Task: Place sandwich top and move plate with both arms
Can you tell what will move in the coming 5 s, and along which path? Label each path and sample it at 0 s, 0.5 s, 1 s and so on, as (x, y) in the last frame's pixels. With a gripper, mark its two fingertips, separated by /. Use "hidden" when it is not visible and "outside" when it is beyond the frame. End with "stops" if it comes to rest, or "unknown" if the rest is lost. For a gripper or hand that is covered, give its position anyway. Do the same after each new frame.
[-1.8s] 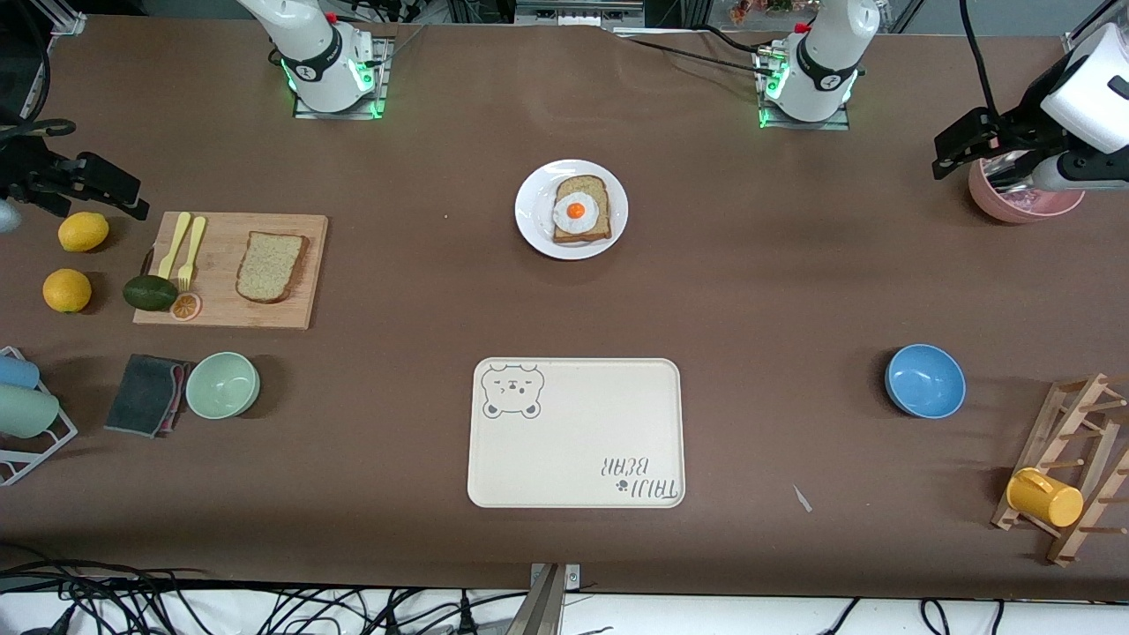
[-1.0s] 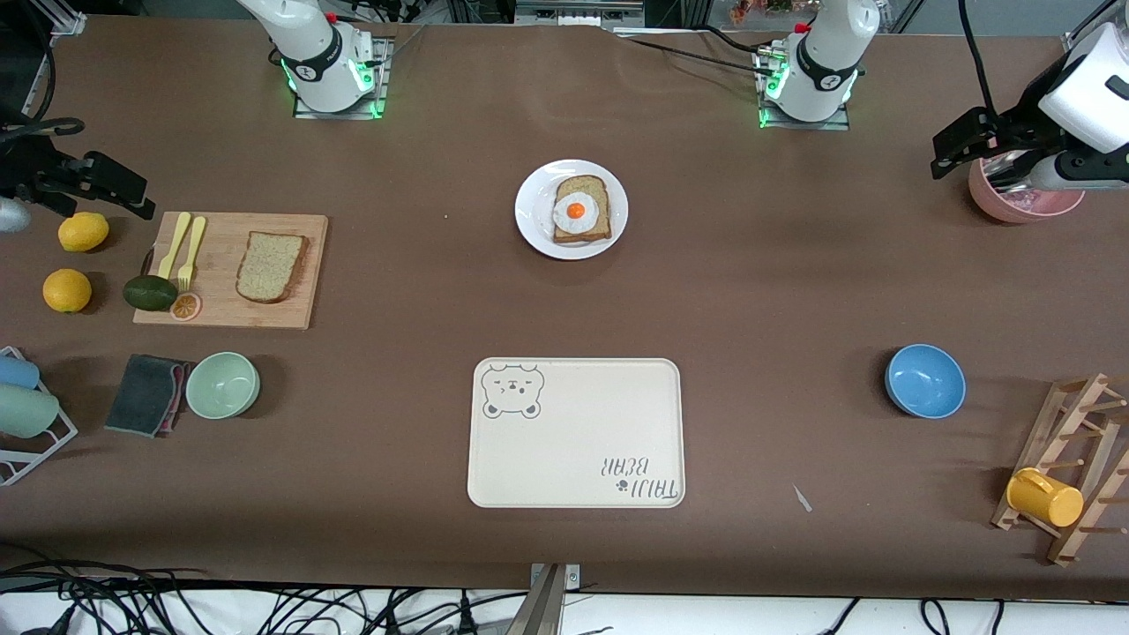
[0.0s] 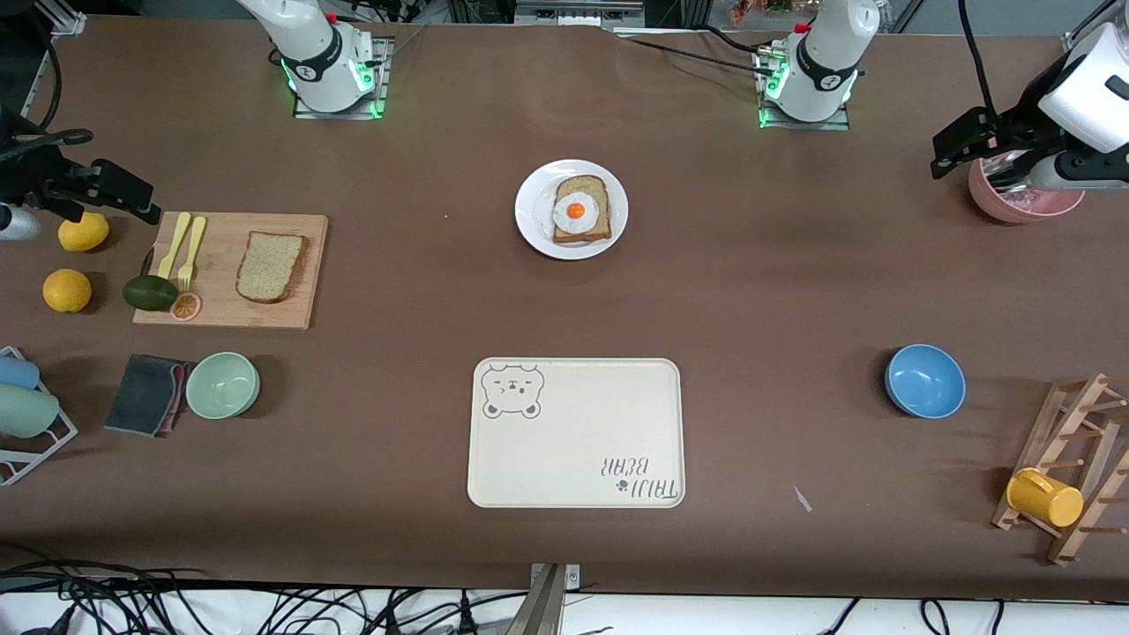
robot's left gripper: (936, 170)/(1012, 170) (935, 170)/(1012, 170) (924, 168)/(1001, 169) (919, 167)/(996, 169) (904, 164)/(981, 167) (911, 162)/(989, 165) (915, 163)/(993, 166) (917, 163)/(995, 166) (921, 164)/(999, 166) stops
robot's right gripper: (84, 216)/(155, 218) (100, 227)/(169, 228) (120, 234)/(186, 234) (182, 251)/(240, 252) (225, 264)/(279, 266) (249, 265)/(298, 271) (261, 264)/(305, 273) (269, 263)/(310, 273) (275, 263)/(309, 273) stops

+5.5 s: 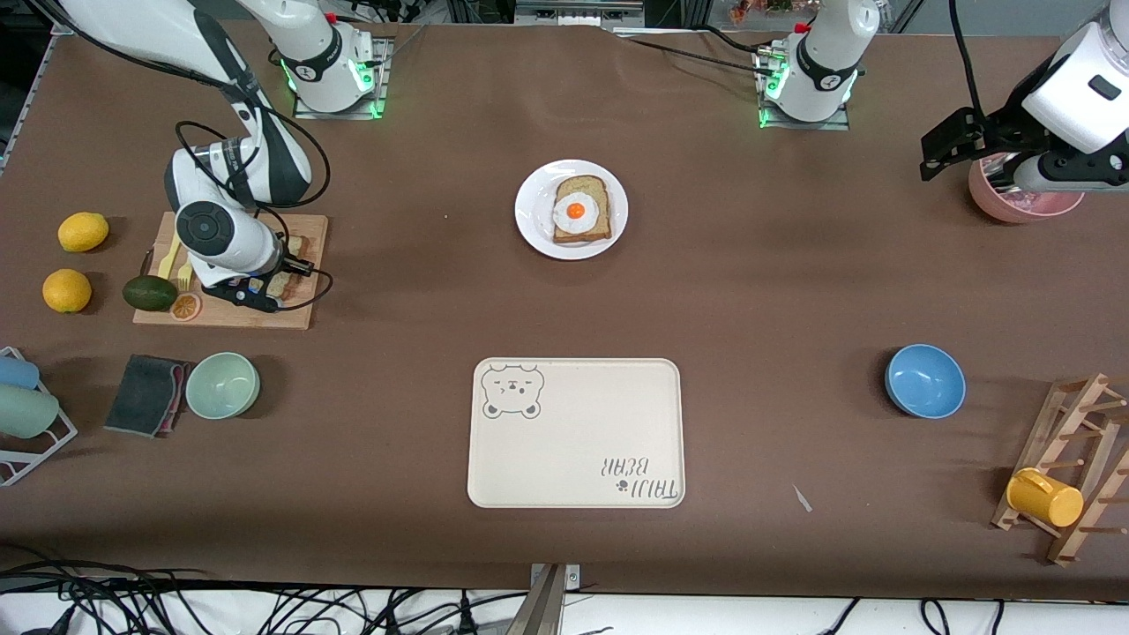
plain bread slice: (270, 266) (270, 266) (262, 268) hidden hidden hidden (533, 225) (550, 222) (564, 219) stops
robot's left gripper: (925, 172)/(1002, 173) (924, 174)/(1000, 175) (929, 180)/(1005, 180) (930, 182)/(1006, 181) (931, 181)/(1007, 181) (928, 180)/(1004, 181) (933, 182)/(1010, 181) (937, 183)/(1013, 182) (948, 185)/(1024, 183) stops
robot's right gripper: (277, 262)/(298, 268) (287, 264)/(290, 265) (276, 259)/(278, 260) (291, 266)/(294, 267) (377, 267)/(380, 267) (491, 223)/(494, 223) (552, 208)/(554, 208) (572, 210)/(574, 210) (584, 206)/(586, 206) stops

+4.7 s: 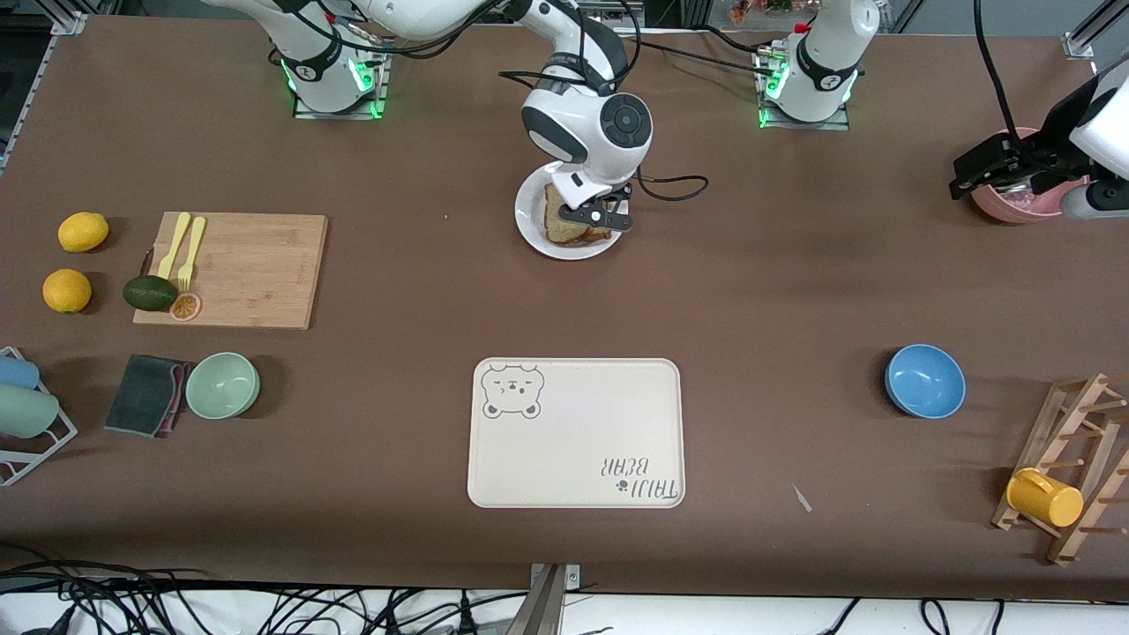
robot's left gripper: (954, 191)/(1029, 187) (954, 191)/(1029, 187) (970, 196)/(1044, 190) (973, 200)/(1045, 190) (964, 221)/(1032, 208) (950, 259)/(1014, 242) (907, 288)/(960, 269) (823, 323)/(862, 303) (747, 317)/(780, 299) (705, 306)/(734, 299) (688, 258)/(715, 265)
robot's right gripper: (588, 198)/(590, 199) (575, 200)/(595, 205) (524, 229)/(572, 247) (418, 275)/(471, 297) (312, 282)/(369, 300) (207, 250)/(269, 263) (143, 228)/(209, 231) (132, 220)/(198, 223) (107, 223)/(174, 228) stops

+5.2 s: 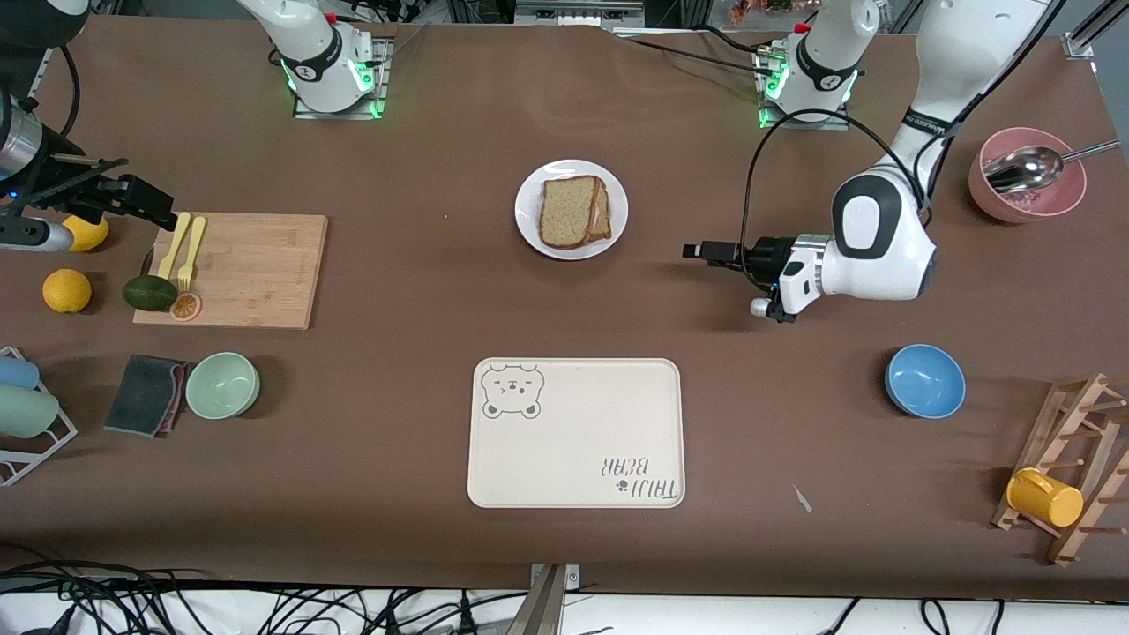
robot's left gripper: (683, 250)/(705, 259) (648, 252)/(668, 260) (628, 253)/(647, 264) (618, 223)/(636, 239) (620, 213)/(638, 230) (620, 207)/(638, 222) (621, 210)/(639, 224) (613, 207)/(629, 220) (609, 206)/(621, 214) (611, 203)/(618, 208) (609, 202)/(613, 205)
robot's right gripper: (103, 218)/(171, 224) (104, 220)/(173, 226) (110, 235)/(178, 241) (107, 242)/(175, 248) (108, 249)/(175, 257) (101, 231)/(171, 236) (106, 226)/(176, 229) stops

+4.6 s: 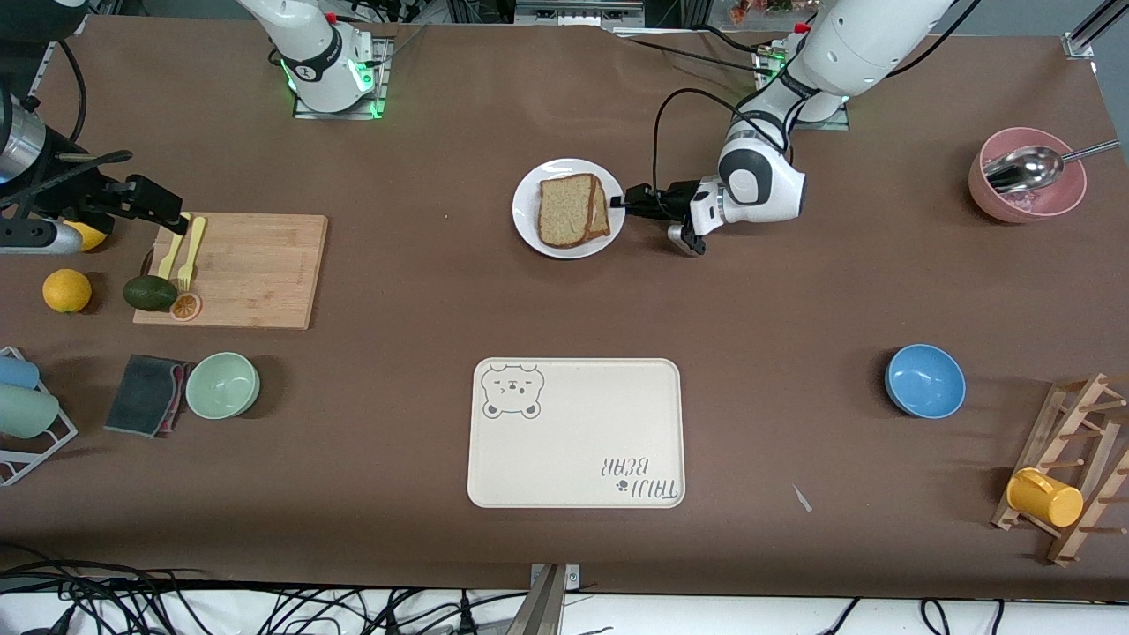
plain bread slice: (566, 210) (566, 211) (561, 227) (556, 280) (575, 349) (588, 400) (587, 422) stops
white plate: (568, 208) (568, 209) (564, 225) (559, 279) (578, 348) (591, 398) (590, 416) stops
bread slice with fried egg: (579, 208) (578, 209) (575, 224) (573, 275) (594, 341) (607, 389) (605, 407) stops
robot's left gripper: (610, 203)/(617, 208) (609, 203)/(610, 203) (605, 217)/(606, 218) (601, 261)/(602, 261) (616, 322)/(617, 323) (640, 379)/(641, 379) (622, 384)/(623, 384) (619, 385)/(625, 385) (628, 394)/(647, 393) (637, 369)/(658, 371) (692, 353)/(715, 359)

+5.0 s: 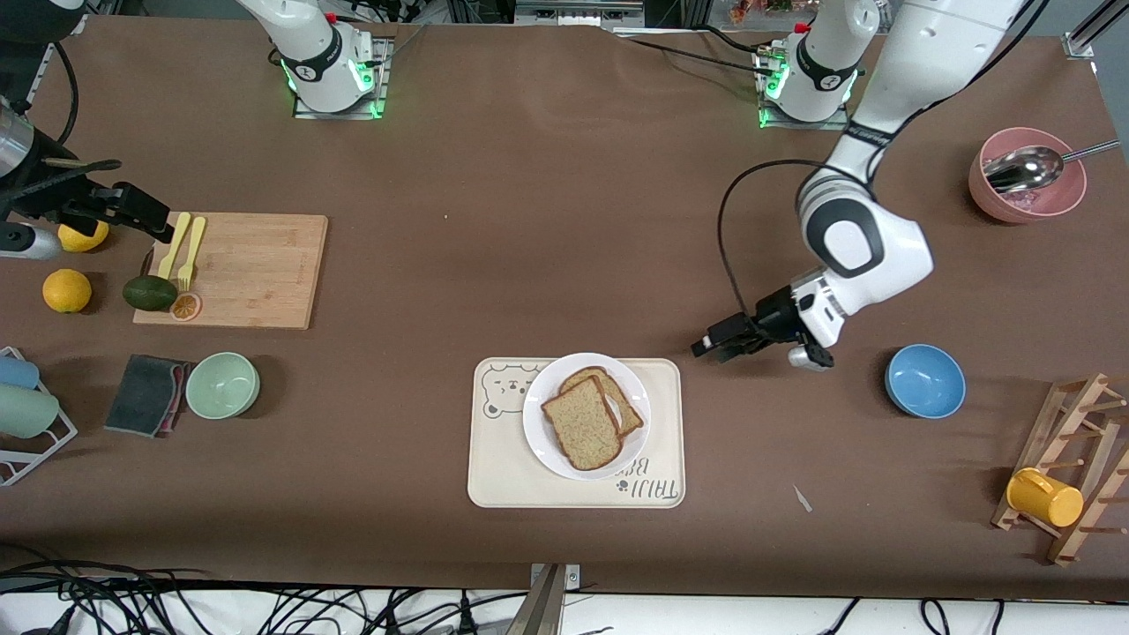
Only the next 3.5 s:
robot's left gripper: (693, 352)/(716, 358) (775, 309)/(799, 322) (849, 269)/(887, 282) (992, 231)/(1054, 230) (985, 232)/(1054, 218) (991, 219)/(1061, 205) (984, 217)/(1055, 204) (974, 215)/(1043, 204)

